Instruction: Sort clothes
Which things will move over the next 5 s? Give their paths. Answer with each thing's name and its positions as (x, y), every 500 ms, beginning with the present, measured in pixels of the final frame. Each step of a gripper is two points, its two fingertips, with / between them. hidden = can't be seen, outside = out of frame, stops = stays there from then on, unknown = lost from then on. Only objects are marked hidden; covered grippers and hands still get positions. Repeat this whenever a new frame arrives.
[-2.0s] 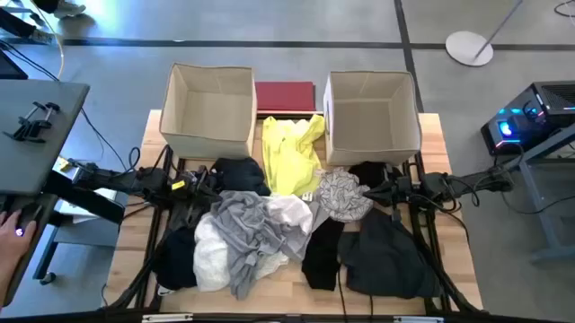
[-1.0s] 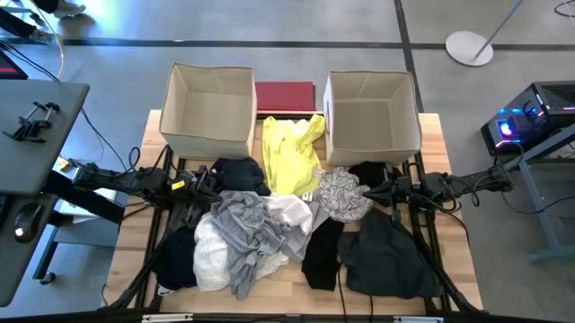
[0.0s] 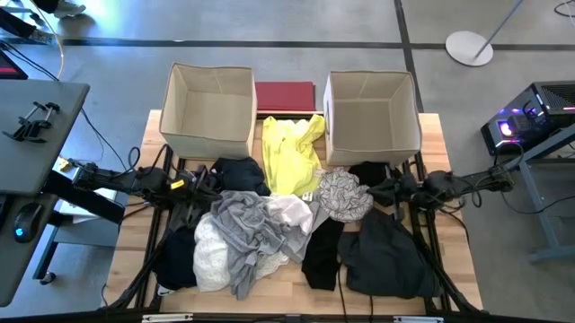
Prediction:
grey patterned cloth: (344, 195) (344, 195) (344, 195) (343, 194) (342, 194) (339, 198) (337, 188) (344, 169) (357, 151) (369, 133) (369, 134)
robot's right gripper: (367, 188)/(367, 188) (413, 193)/(413, 193) (354, 177)/(354, 176) (343, 209)/(345, 197) (340, 208)/(344, 194) (332, 205)/(332, 202) (340, 196)/(340, 194) (356, 131)/(357, 129) (370, 106)/(371, 105) (365, 134)/(366, 133) (363, 138)/(369, 132)

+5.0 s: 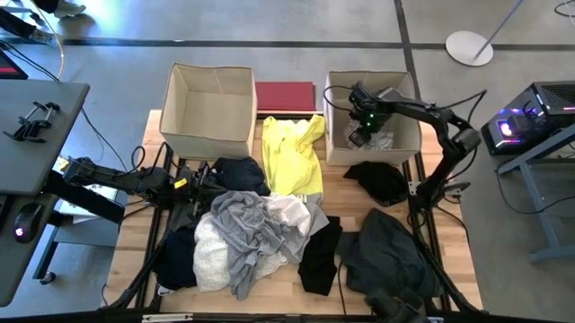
yellow shirt: (291, 154) (291, 154) (291, 154) (291, 154) (291, 154) (291, 154) (293, 154) (314, 138) (361, 97) (372, 106) (366, 124)
robot's right gripper: (363, 138)/(369, 132) (378, 107)/(389, 98) (350, 156)/(356, 142) (303, 163)/(308, 148) (291, 168)/(294, 152) (287, 175)/(292, 161) (290, 174)/(291, 173) (305, 118)/(305, 117) (394, 51)/(395, 50) (379, 90)/(379, 90) (363, 116)/(363, 115)

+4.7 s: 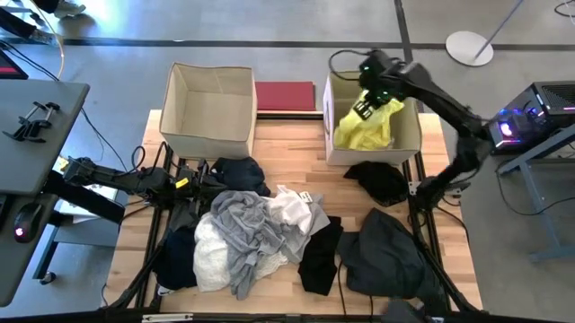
dark grey boxer shorts: (190, 208) (190, 208) (190, 208) (190, 208) (190, 208) (190, 208) (190, 208) (190, 208) (193, 206) (212, 187) (232, 123)
robot's left gripper: (228, 188)/(228, 188) (228, 188)/(228, 188) (228, 189)/(228, 189) (227, 181)/(227, 181) (227, 165)/(227, 165) (199, 180)/(204, 187) (193, 194)/(203, 204) (188, 205)/(194, 213) (190, 212)/(190, 212) (208, 180)/(208, 180) (211, 100)/(211, 100)
robot's right gripper: (370, 103)/(371, 102) (358, 117)/(359, 117) (358, 121)/(364, 114) (357, 96)/(366, 86) (335, 155)/(339, 141) (322, 194)/(325, 181) (318, 199)/(321, 187) (317, 203)/(320, 190) (318, 214)/(319, 200) (313, 208)/(315, 194) (313, 208)/(314, 194)

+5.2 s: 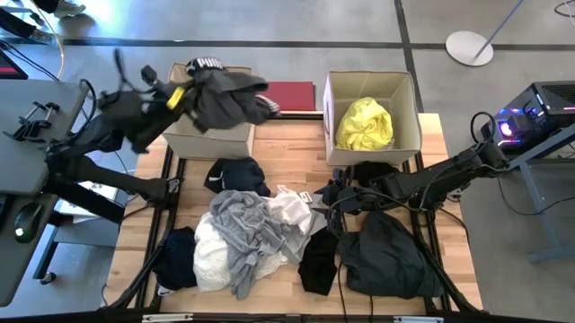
dark grey boxer shorts: (230, 95) (225, 96) (226, 121) stops
grey shirt: (249, 235) (249, 235) (249, 235) (249, 235) (249, 235) (249, 235) (250, 235) (252, 237) (257, 233) (259, 230) (259, 224)
robot's left gripper: (203, 75)/(203, 75) (223, 86)/(223, 86) (217, 120)/(219, 122) (209, 102)/(219, 111) (220, 123)/(227, 133) (226, 170)/(232, 180) (248, 215)/(247, 226) (250, 228)/(250, 229) (264, 209)/(264, 209) (274, 198)/(274, 198) (281, 191)/(281, 192)
robot's right gripper: (313, 208)/(314, 194) (313, 207)/(314, 193) (313, 207)/(314, 193) (312, 207)/(314, 193) (310, 207)/(312, 193) (310, 207)/(312, 193) (310, 207)/(312, 193) (304, 201)/(307, 187) (278, 221)/(277, 207) (263, 214)/(262, 193) (254, 224)/(251, 214)

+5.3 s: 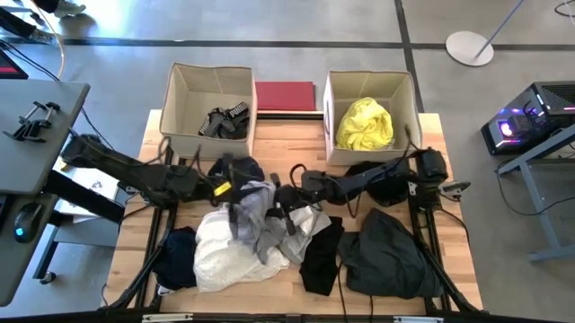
grey shirt: (256, 218) (313, 147) (365, 103) (364, 126) (362, 122) (358, 121) stops
navy underwear: (238, 177) (238, 177) (238, 177) (238, 177) (238, 177) (238, 177) (238, 177) (240, 179) (244, 179) (231, 120) (208, 95)
robot's left gripper: (263, 180)/(264, 187) (244, 175)/(246, 183) (250, 180)/(251, 187) (250, 180)/(251, 188) (243, 183)/(245, 189) (242, 173)/(248, 181) (241, 177)/(249, 190) (246, 192)/(246, 192) (244, 171)/(244, 171) (212, 105)/(212, 105) (202, 85)/(202, 85)
robot's right gripper: (255, 211)/(255, 210) (325, 122)/(325, 122) (361, 105)/(361, 105) (359, 135)/(359, 134) (357, 121)/(365, 115) (361, 116)/(370, 108) (337, 152)/(343, 141) (326, 185)/(331, 173) (315, 192)/(321, 180) (312, 198)/(316, 187) (312, 198)/(316, 187)

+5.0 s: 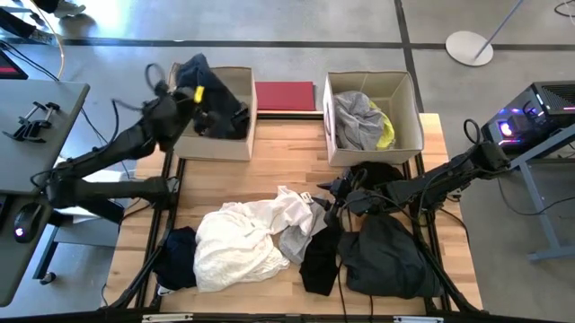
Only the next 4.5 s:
navy underwear: (208, 95) (215, 115) (220, 123) stops
small black garment: (378, 181) (378, 181) (378, 181) (378, 181) (378, 181) (378, 181) (373, 181) (346, 175) (315, 174) (297, 182)
robot's left gripper: (202, 85)/(202, 85) (214, 109)/(214, 109) (223, 131)/(225, 133) (222, 108)/(231, 116) (250, 126)/(255, 137) (266, 161)/(267, 172) (266, 163)/(268, 174) (267, 165)/(269, 176) (272, 170)/(273, 182) (292, 181)/(291, 197)
robot's right gripper: (312, 198)/(316, 187) (311, 197)/(316, 187) (311, 197)/(316, 187) (312, 197)/(317, 186) (327, 200)/(332, 189) (372, 201)/(382, 196) (373, 194)/(377, 192) (346, 191)/(346, 190) (320, 160)/(320, 160) (294, 183)/(294, 183)

